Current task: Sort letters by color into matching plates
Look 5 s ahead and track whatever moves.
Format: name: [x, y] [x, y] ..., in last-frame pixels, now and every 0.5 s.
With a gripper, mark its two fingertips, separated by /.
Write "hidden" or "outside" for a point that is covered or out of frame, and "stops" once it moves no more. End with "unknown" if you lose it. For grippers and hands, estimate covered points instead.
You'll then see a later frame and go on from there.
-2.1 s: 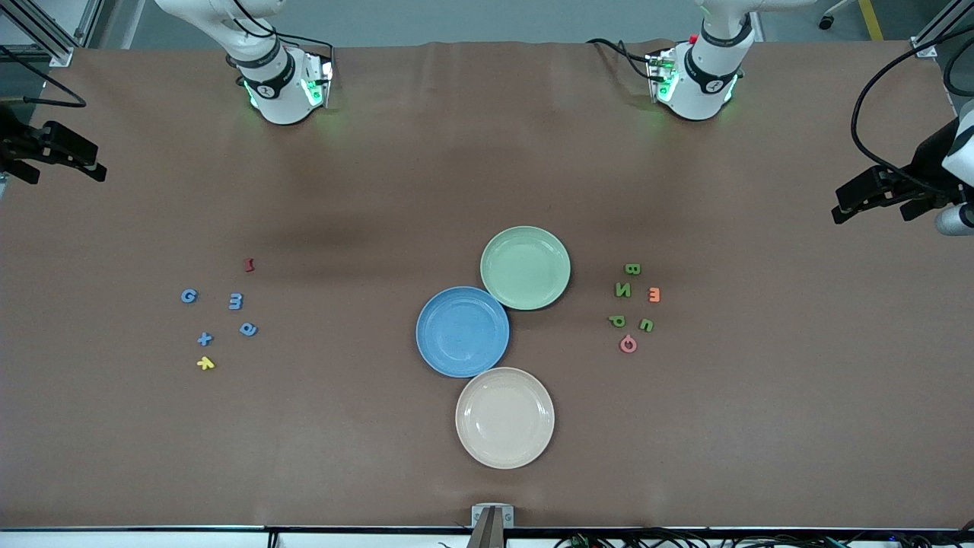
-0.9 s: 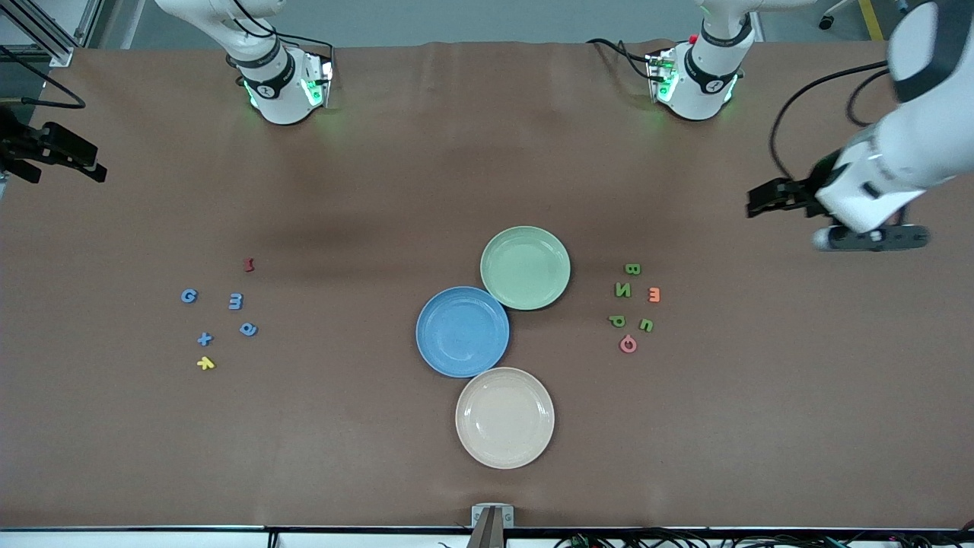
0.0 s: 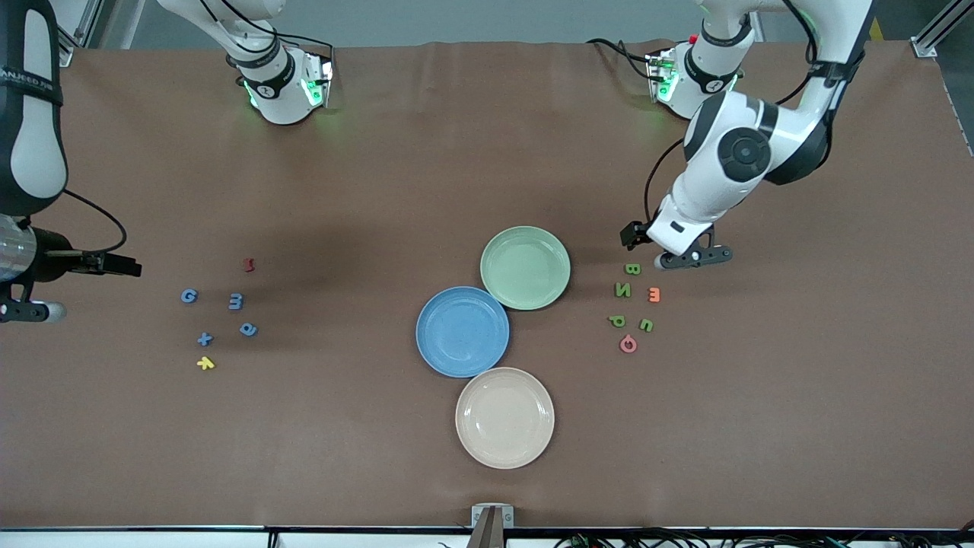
robot's left gripper: [630, 247]/[672, 242] [612, 267]/[651, 262] [610, 272]/[645, 267] [614, 273]/[646, 269] [617, 272]/[640, 270] [621, 274]/[635, 272] [622, 271]/[636, 270] [569, 255]/[584, 252] [524, 247]/[537, 243] [522, 247]/[535, 243] [514, 253]/[543, 244]
robot's right gripper: [89, 268]/[138, 271] [139, 294]/[179, 299] [194, 310]/[217, 314] [215, 308]/[236, 311] [224, 301]/[245, 304] [227, 301]/[245, 303] [231, 302]/[241, 303] [268, 297]/[278, 301] [369, 297]/[378, 304] [421, 310]/[428, 318] [431, 315]/[439, 323]

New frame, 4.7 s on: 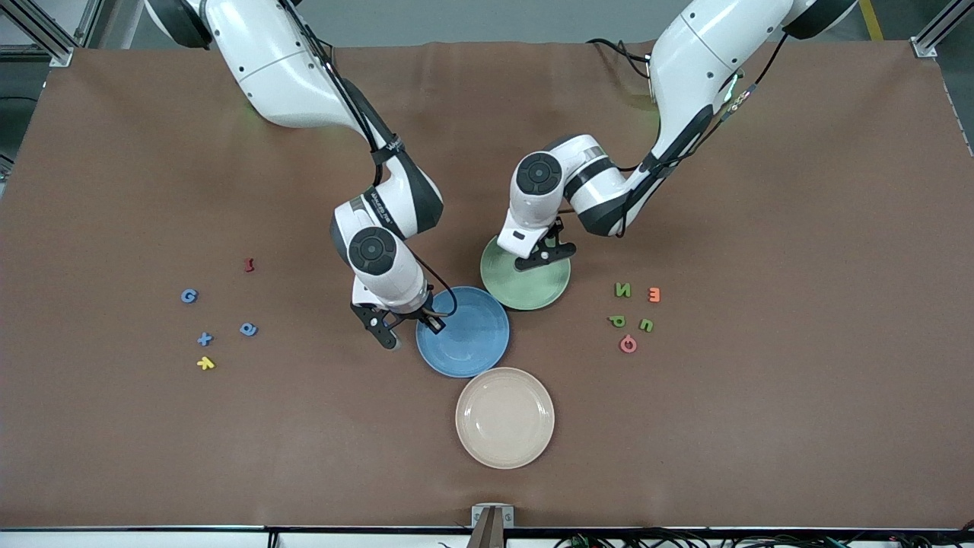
robot's left gripper: [519, 248]/[535, 243] [518, 261]/[553, 249] [553, 282]/[589, 271] [597, 296]/[634, 287] [600, 293]/[638, 287] [608, 294]/[640, 290] [610, 295]/[631, 292] [612, 295]/[626, 293] [584, 281]/[598, 280] [534, 266]/[548, 264] [503, 261]/[516, 258]
robot's right gripper: [426, 315]/[433, 323] [429, 314]/[442, 328] [393, 321]/[422, 348] [295, 329]/[333, 345] [236, 325]/[271, 342] [201, 327]/[235, 344] [223, 327]/[256, 342] [232, 323]/[263, 337] [241, 327]/[257, 335] [242, 326]/[257, 333] [266, 321]/[280, 328]

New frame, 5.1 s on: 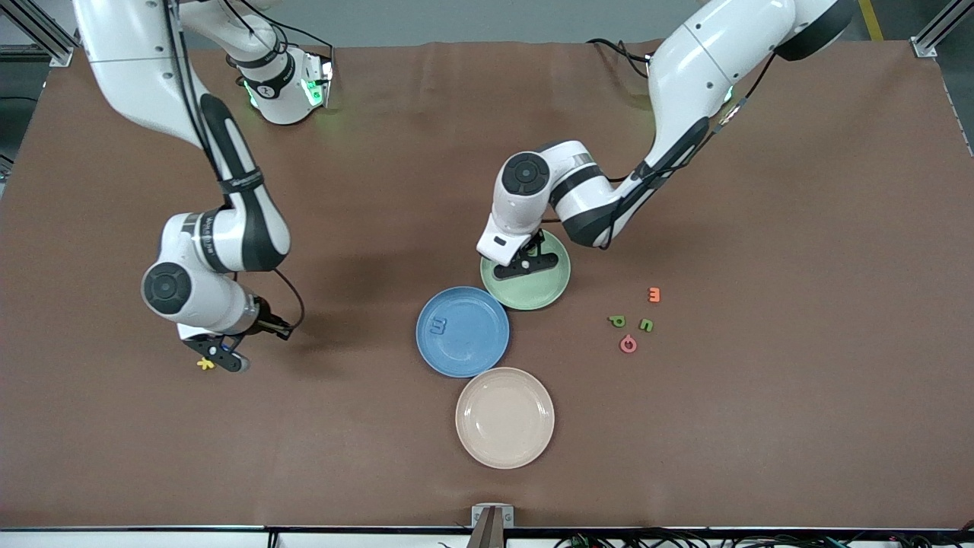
robot's left gripper: [499, 259]/[513, 256] [494, 261]/[507, 257] [491, 267]/[514, 261] [526, 292]/[549, 284] [569, 310]/[593, 302] [600, 318]/[624, 311] [602, 317]/[626, 312] [606, 323]/[629, 318] [602, 324]/[625, 320] stops
robot's right gripper: [275, 322]/[289, 329] [361, 321]/[372, 332] [425, 324]/[436, 336] [445, 328]/[459, 347] [424, 324]/[450, 354] [327, 337]/[361, 359] [247, 333]/[287, 346] [178, 329]/[216, 337] [167, 331]/[199, 343] [184, 335]/[211, 348] [188, 334]/[215, 347]

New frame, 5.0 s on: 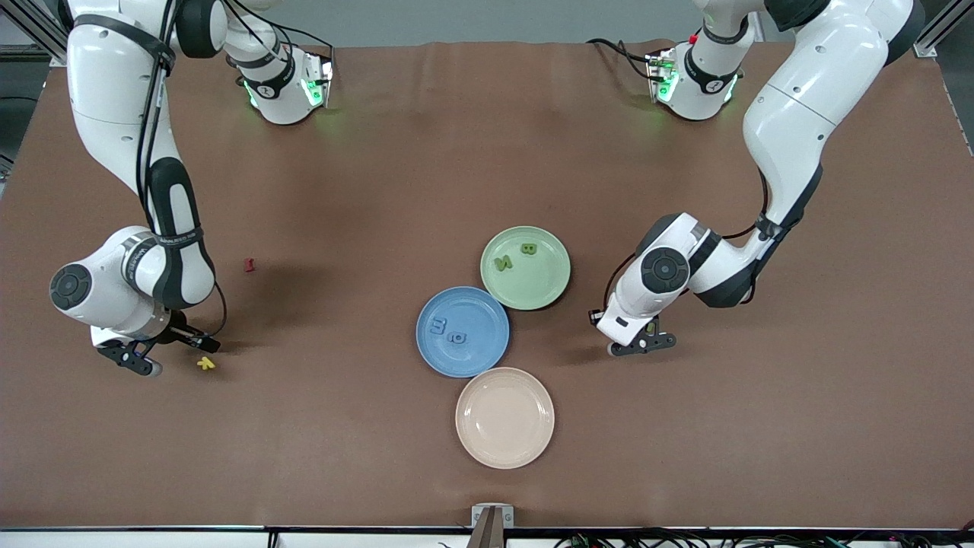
blue letter x: hidden hidden [222, 336] [325, 335] [409, 315] [447, 306] stops
robot's left gripper: [605, 325]/[620, 322] [580, 304]/[595, 301] [547, 279]/[562, 276] [537, 269]/[554, 265] [532, 273]/[569, 264] [576, 299]/[614, 292] [620, 317]/[660, 316] [625, 324]/[664, 330] [627, 324]/[664, 331] [632, 324]/[662, 330] [635, 326]/[658, 331]
robot's right gripper: [189, 334]/[215, 347] [198, 340]/[207, 344] [217, 338]/[225, 342] [320, 333]/[327, 340] [421, 309]/[427, 318] [442, 295]/[454, 311] [408, 296]/[435, 326] [298, 301]/[333, 322] [189, 290]/[229, 301] [156, 284]/[195, 288] [167, 286]/[203, 288]

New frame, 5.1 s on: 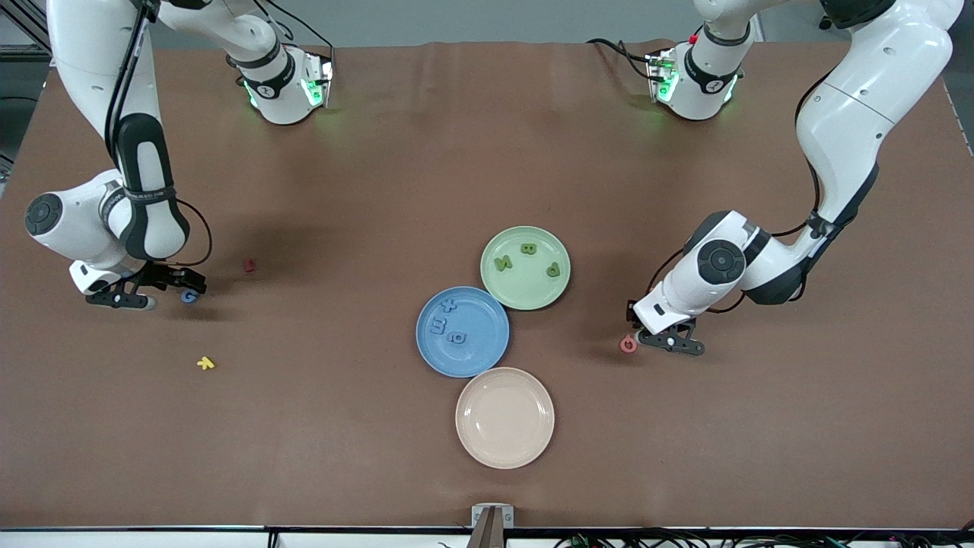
blue capital letter G: [189, 295] hidden hidden hidden hidden hidden hidden [358, 317] hidden hidden hidden
robot's left gripper: [636, 326]/[658, 330] [642, 328]/[655, 331] [633, 325]/[644, 327] [586, 301]/[598, 302] [534, 282]/[546, 281] [526, 282]/[537, 281] [521, 285]/[547, 283] [548, 300]/[589, 293] [631, 298]/[678, 290] [663, 305]/[709, 294] [674, 314]/[719, 308]
robot's right gripper: [166, 287]/[203, 289] [163, 297]/[197, 299] [167, 298]/[200, 301] [177, 299]/[200, 301] [184, 301]/[199, 302] [210, 317]/[225, 319] [300, 316]/[314, 323] [389, 307]/[401, 319] [438, 302]/[448, 315] [440, 306]/[450, 321] [445, 313]/[453, 327]

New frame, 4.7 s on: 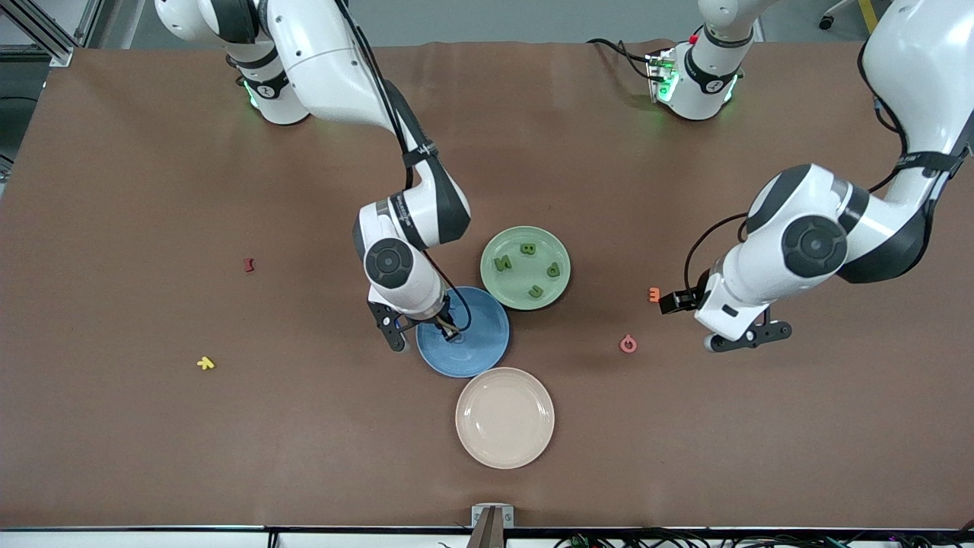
robot's left gripper: [669, 309]/[714, 299] [684, 312]/[729, 309] [754, 279]/[804, 279] [813, 209]/[871, 209] [855, 171]/[921, 172] [856, 180]/[921, 180] [858, 207]/[924, 207] [864, 217]/[931, 218] [862, 217]/[929, 218] [855, 220]/[922, 222] [856, 227]/[923, 229]

